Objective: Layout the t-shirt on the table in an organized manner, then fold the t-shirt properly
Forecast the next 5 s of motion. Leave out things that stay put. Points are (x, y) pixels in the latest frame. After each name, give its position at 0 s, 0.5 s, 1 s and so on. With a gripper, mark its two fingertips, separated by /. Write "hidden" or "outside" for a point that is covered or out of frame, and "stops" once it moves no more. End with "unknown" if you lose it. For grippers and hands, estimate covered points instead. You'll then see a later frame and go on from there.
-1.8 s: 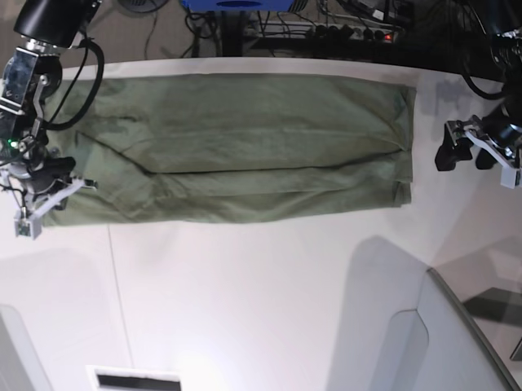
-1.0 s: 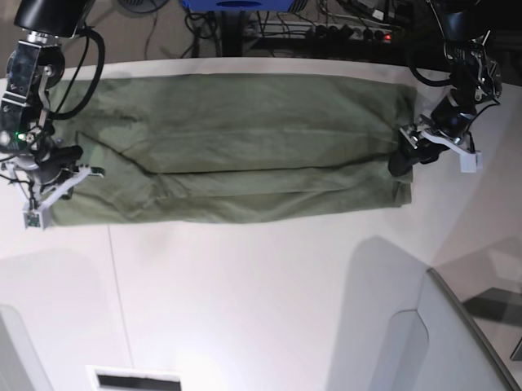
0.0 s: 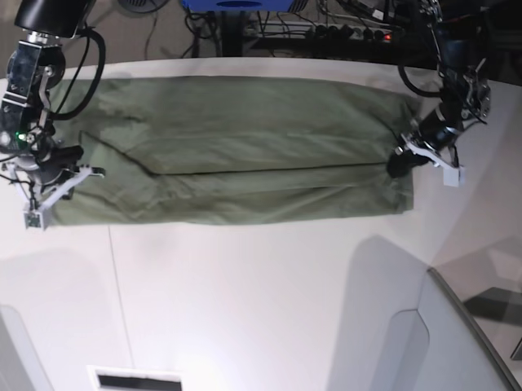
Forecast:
green t-shirt: (230, 151) (261, 155) (242, 155) (228, 155) (224, 155) (220, 155) (216, 154) stops
robot's left gripper: (398, 170)/(397, 171) (433, 196)/(431, 196) (346, 189)/(344, 189) (298, 187)/(296, 187) (269, 192)/(266, 191) (258, 195)/(256, 194) (245, 191)/(235, 186) (214, 195)/(190, 179) (300, 222)/(300, 222) (322, 200)/(322, 200) (305, 175)/(304, 175)

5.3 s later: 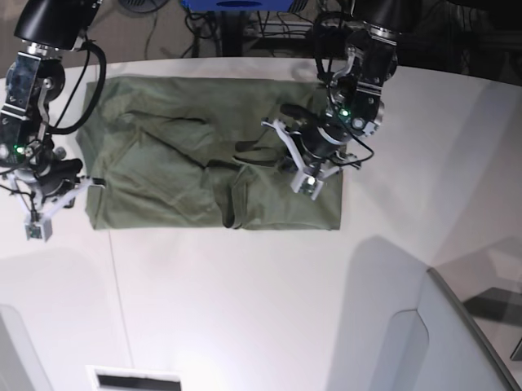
robot's left gripper: (287, 169)/(287, 168) (206, 124)/(206, 123) (282, 171)/(282, 171) (226, 134)/(225, 134) (279, 162)/(279, 162) (403, 165)/(403, 165) (403, 164)/(403, 164) (405, 165)/(404, 165) (409, 166)/(409, 166) (408, 165)/(408, 165) (372, 169)/(372, 169)
robot's right gripper: (76, 209)/(76, 209) (75, 210)/(75, 210) (130, 208)/(130, 208) (128, 211)/(127, 211) (141, 208)/(141, 208) (245, 230)/(245, 230) (215, 217)/(215, 217) (194, 236)/(193, 236) (115, 246)/(81, 223) (93, 191)/(66, 174) (144, 177)/(114, 170)

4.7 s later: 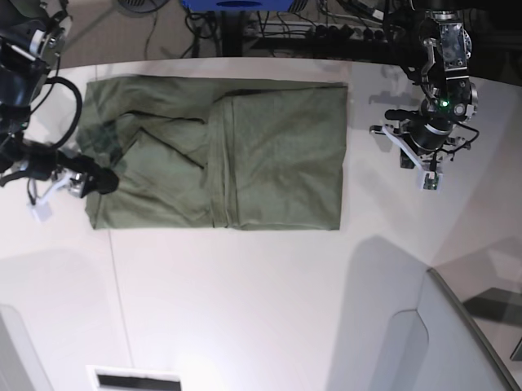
robot's left gripper: (406, 166)/(405, 166) (356, 177)/(355, 177) (328, 173)/(328, 173) (325, 181)/(325, 181) (360, 177)/(360, 177) (396, 176)/(396, 176) (396, 167)/(395, 167) (395, 167)/(395, 167) (395, 163)/(395, 163) stops
robot's right gripper: (117, 185)/(90, 171) (147, 176)/(117, 169) (159, 171)/(134, 166) (156, 173)/(143, 169) (103, 183)/(72, 164) (146, 127)/(114, 124) (142, 121)/(106, 121) (131, 118)/(94, 121) (121, 118)/(105, 119) (113, 114)/(113, 114) (122, 116)/(103, 118)

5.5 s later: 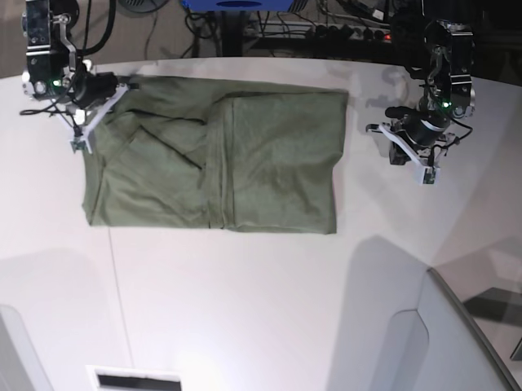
robot's right gripper: (115, 109)/(111, 109) (92, 121)/(76, 120) (112, 113)/(87, 110) (112, 111)/(89, 107) (114, 102)/(95, 98) (123, 102)/(110, 101) (117, 116)/(96, 113) (115, 118)/(96, 116) (110, 113)/(106, 112) (114, 120)/(99, 118) (109, 123)/(103, 123)

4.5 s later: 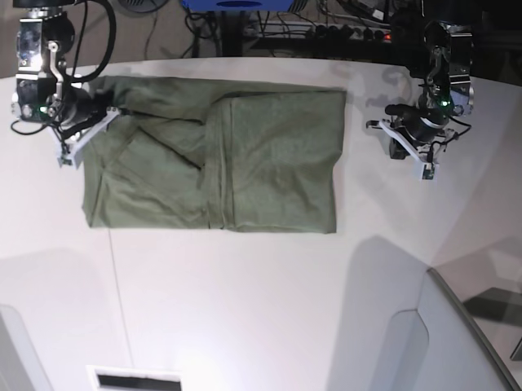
robot's left gripper: (395, 157)/(395, 157) (395, 157)/(395, 157) (395, 157)/(395, 157) (395, 157)/(395, 157) (395, 157)/(395, 157) (395, 157)/(395, 157) (395, 157)/(395, 157) (395, 157)/(394, 157) (396, 157)/(395, 156) (396, 157)/(396, 157) (367, 168)/(367, 168)
robot's right gripper: (114, 120)/(99, 118) (109, 123)/(103, 123) (106, 132)/(105, 132) (109, 150)/(108, 150) (110, 157)/(108, 157) (118, 160)/(117, 160) (121, 171)/(111, 171) (82, 185)/(73, 183) (88, 194)/(65, 187) (82, 177)/(56, 164) (119, 171)/(91, 161)

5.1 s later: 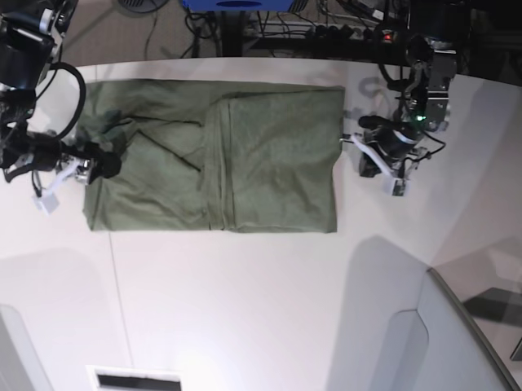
green t-shirt: (210, 156) (212, 156) (204, 156) (197, 159) (220, 162) (239, 164) (244, 165) (245, 164) (251, 162) stops
robot's left gripper: (358, 171)/(358, 171) (336, 175)/(336, 175) (335, 175)/(335, 174) (299, 177)/(299, 177) (297, 178)/(296, 178) (297, 179)/(296, 179) (328, 186)/(327, 186) (317, 180)/(317, 180) (309, 179)/(309, 179) (408, 186)/(408, 186) (459, 154)/(459, 154)
robot's right gripper: (121, 171)/(92, 161) (152, 172)/(122, 164) (137, 166)/(135, 165) (122, 181)/(119, 180) (195, 193)/(192, 193) (239, 196)/(236, 195) (248, 194)/(245, 194) (253, 192)/(250, 192) (280, 197)/(263, 189) (300, 207)/(275, 200) (190, 191)/(190, 191)

